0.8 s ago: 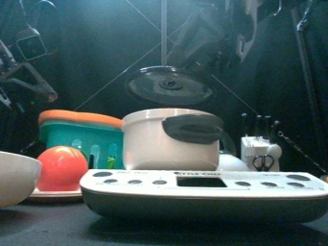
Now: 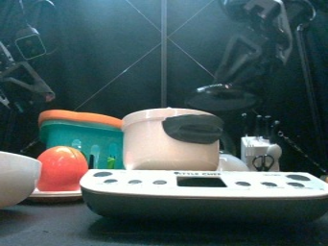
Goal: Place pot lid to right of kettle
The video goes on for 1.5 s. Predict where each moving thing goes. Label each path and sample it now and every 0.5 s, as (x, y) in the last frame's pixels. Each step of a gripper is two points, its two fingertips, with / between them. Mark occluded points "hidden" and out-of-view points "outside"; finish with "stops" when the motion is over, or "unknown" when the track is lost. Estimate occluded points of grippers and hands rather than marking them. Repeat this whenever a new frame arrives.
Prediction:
dark transparent pot lid: (223, 98) (271, 136) (287, 167) hidden
left gripper: (51, 98)/(22, 111) (50, 78)/(28, 98) stops
right gripper: (216, 84)/(227, 87) (263, 124)/(273, 126) (280, 156)/(290, 156) (278, 156)/(290, 155)

